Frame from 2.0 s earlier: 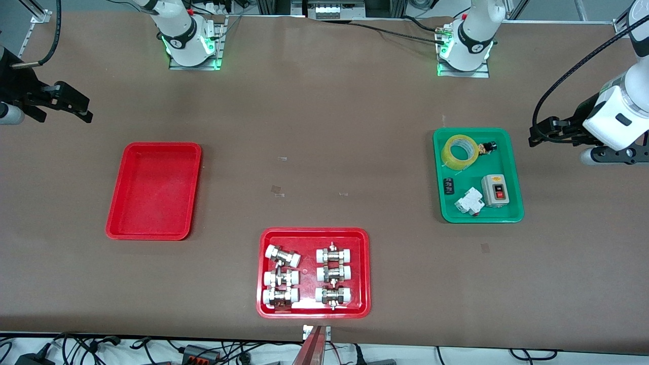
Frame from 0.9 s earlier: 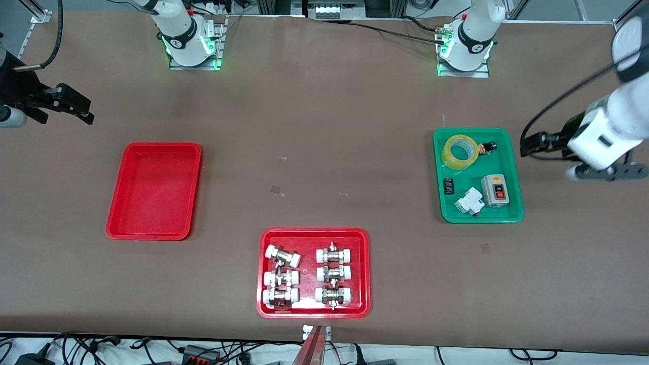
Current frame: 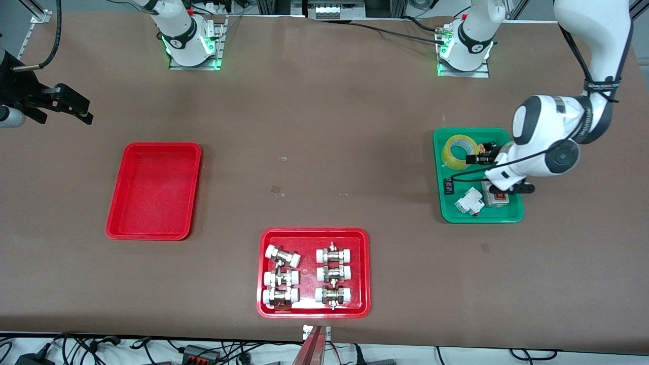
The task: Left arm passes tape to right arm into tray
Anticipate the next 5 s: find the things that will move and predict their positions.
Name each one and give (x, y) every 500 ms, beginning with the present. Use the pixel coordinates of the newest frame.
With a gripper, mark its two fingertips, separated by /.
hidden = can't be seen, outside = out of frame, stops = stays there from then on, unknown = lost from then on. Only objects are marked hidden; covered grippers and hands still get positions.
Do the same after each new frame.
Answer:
yellow tape roll: (459, 152) (459, 152) (459, 152) (461, 154) (465, 154) (465, 158) (392, 171) (318, 191) (294, 203) (279, 213) (271, 217)
robot's left gripper: (469, 161)/(496, 160) (463, 151)/(489, 151) (464, 152)/(481, 152) (471, 153)/(477, 153) (484, 151)/(491, 151) (485, 155)/(493, 156) (410, 167)/(417, 168) (329, 184)/(335, 183) (285, 194)/(289, 190) (282, 200)/(285, 196) (276, 205)/(279, 200)
robot's right gripper: (46, 120)/(89, 120) (46, 120)/(89, 120) (46, 120)/(89, 120) (46, 120)/(89, 120) (46, 119)/(89, 120) (46, 119)/(89, 120) (46, 120)/(89, 120) (53, 123)/(95, 124) (103, 134)/(135, 127) (158, 171)/(175, 157) (222, 203)/(240, 188)

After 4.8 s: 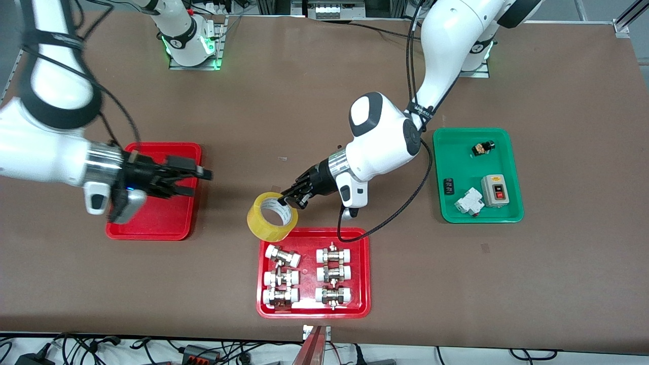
yellow tape roll: (272, 217) (269, 218) (268, 219) (268, 219) (261, 218) (220, 211) (173, 191) (160, 183) (154, 189) (146, 200) (146, 200)
robot's left gripper: (278, 202)/(281, 197) (274, 204)/(277, 199) (274, 204)/(276, 199) (274, 205)/(277, 199) (291, 228)/(306, 211) (382, 238)/(398, 214) (514, 176)/(548, 167) (518, 162)/(556, 158) (524, 157)/(564, 152) stops
robot's right gripper: (196, 193)/(213, 177) (240, 213)/(260, 198) (248, 217)/(264, 206) (250, 218)/(262, 209) (250, 218)/(262, 209) (200, 211)/(210, 204) (153, 190)/(160, 183) (147, 183)/(153, 177) (132, 195)/(146, 179) (121, 203)/(139, 183) (103, 200)/(131, 182)

